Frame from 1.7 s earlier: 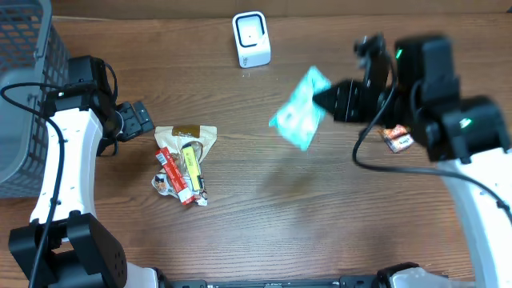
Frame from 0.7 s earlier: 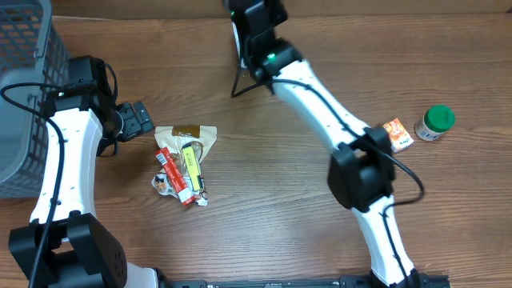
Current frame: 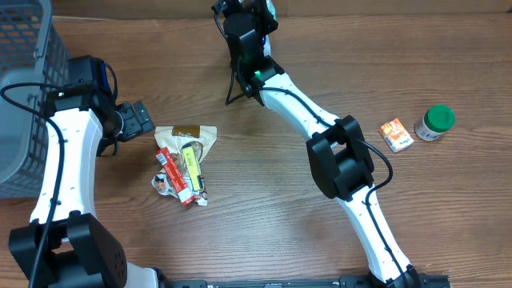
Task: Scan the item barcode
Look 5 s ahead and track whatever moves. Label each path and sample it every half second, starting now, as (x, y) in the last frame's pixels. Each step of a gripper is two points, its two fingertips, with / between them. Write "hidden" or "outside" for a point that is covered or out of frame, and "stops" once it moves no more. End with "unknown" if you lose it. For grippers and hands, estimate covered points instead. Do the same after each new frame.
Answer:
teal packet: (262, 8) (252, 11) (246, 12) (258, 12) (267, 13) (252, 13) (257, 14) (261, 14) (305, 69) (351, 120) (381, 145)
white barcode scanner: (252, 39) (252, 39) (252, 39) (252, 39) (244, 38) (231, 36) (241, 36) (251, 36) stops
robot's right gripper: (262, 0)/outside (257, 14)/(258, 13) (248, 23)/(249, 22) (262, 10)/(263, 10) (268, 14)/(268, 14) (258, 13)/(259, 12) outside (260, 7)/(261, 6) (290, 16)/(290, 16) (357, 110)/(359, 109) (366, 104)/(390, 105)

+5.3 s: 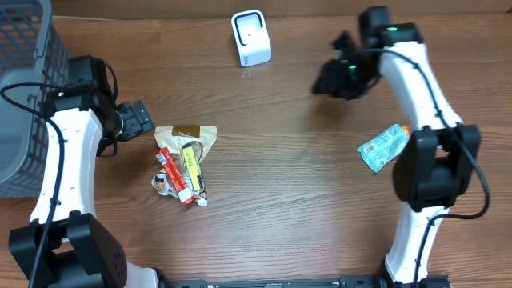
yellow highlighter: (192, 168) (192, 168) (192, 168) (193, 168) (203, 163) (231, 147) hidden hidden hidden (285, 143) (285, 143)
red stick sachet: (175, 175) (175, 175) (175, 175) (176, 175) (180, 174) (184, 167) stops
beige and clear snack pouch: (184, 163) (184, 163) (184, 163) (184, 163) (186, 161) (189, 154) stops
robot's right gripper: (308, 92)/(323, 95) (221, 155)/(234, 150) (194, 180)/(206, 172) (195, 172)/(205, 166) (202, 175)/(204, 173) (254, 136)/(256, 135) (288, 145)/(290, 144) (287, 145)/(299, 140) (276, 147)/(289, 140) (301, 135)/(314, 130) (293, 140)/(306, 135)

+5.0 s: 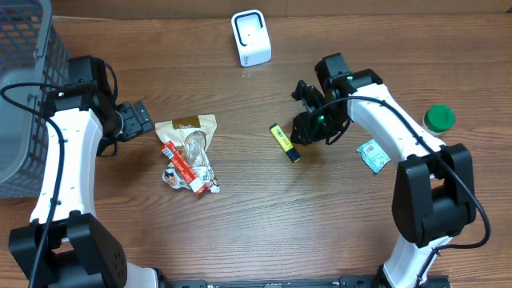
yellow highlighter: (285, 143) (285, 143) (285, 143) (285, 143) (287, 143) hidden (302, 131) (301, 132) (299, 134) stops
robot's right gripper: (293, 140)/(306, 135) (294, 149)/(307, 143) (292, 154)/(305, 149) (288, 155)/(299, 150) (291, 156)/(297, 152) (295, 152)/(300, 148) (296, 144)/(301, 140) (305, 149)/(311, 146) (289, 149)/(301, 143) (288, 136)/(306, 130) (294, 155)/(312, 153)

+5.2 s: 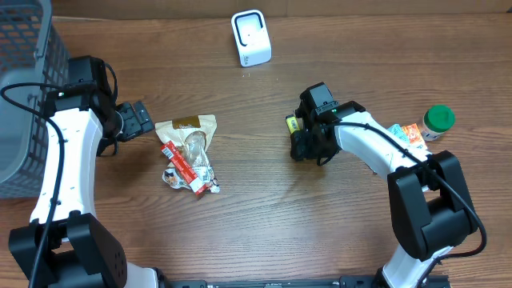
yellow highlighter: (297, 136) (297, 136) (298, 135) (298, 134) (298, 134) (301, 134) (300, 119) (289, 69) (275, 30) (268, 15) (254, 23)
robot's right gripper: (293, 153)/(309, 150) (294, 149)/(309, 147) (298, 149)/(308, 147) (294, 147)/(306, 146) (296, 139)/(309, 138) (301, 145)/(307, 144) (303, 142)/(306, 142) (290, 89)/(294, 89) (279, 54)/(282, 53) (284, 32)/(287, 30) (268, 28)/(269, 26)

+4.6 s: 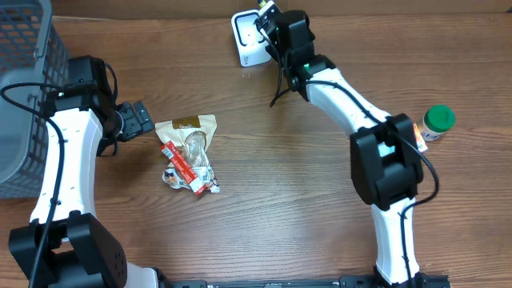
yellow highlighter: (267, 11) (251, 26) (257, 22) hidden hidden (386, 138) (378, 142) stops
robot's right gripper: (283, 27)/(285, 25) (266, 35)/(268, 32) (273, 32)/(274, 30) (301, 29)/(304, 27) (356, 125)/(359, 124) (383, 149)/(387, 149) (379, 145)/(397, 148) (322, 128)/(338, 133) (229, 155)/(243, 151) (184, 173)/(200, 162) (189, 180)/(204, 171)

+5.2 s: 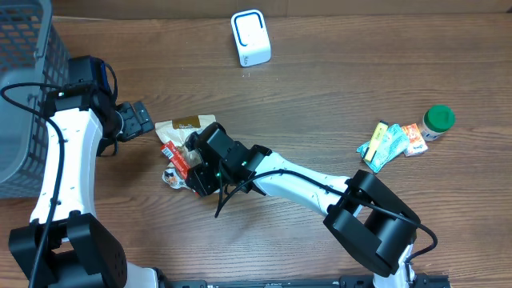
red stick sachet: (184, 167) (184, 167) (183, 168) (188, 164) (212, 150) (235, 145) (230, 158) (227, 149) (225, 139) (223, 136) (223, 142)
robot's left gripper: (111, 143)/(149, 126) (111, 143)/(149, 126) (111, 143)/(149, 126) (111, 143)/(149, 126) (111, 143)/(149, 126) (111, 143)/(149, 126) (111, 141)/(148, 123) (187, 121)/(213, 113) (212, 124)/(229, 123) (216, 123)/(227, 123) (218, 118)/(226, 117)
robot's right gripper: (190, 184)/(203, 175) (194, 188)/(206, 180) (193, 184)/(202, 178) (199, 184)/(199, 184) (215, 161)/(215, 161) (248, 173)/(248, 173) (244, 178)/(244, 178) (239, 181)/(239, 181) (229, 170)/(230, 170) (231, 159)/(231, 159) (231, 163)/(231, 163)

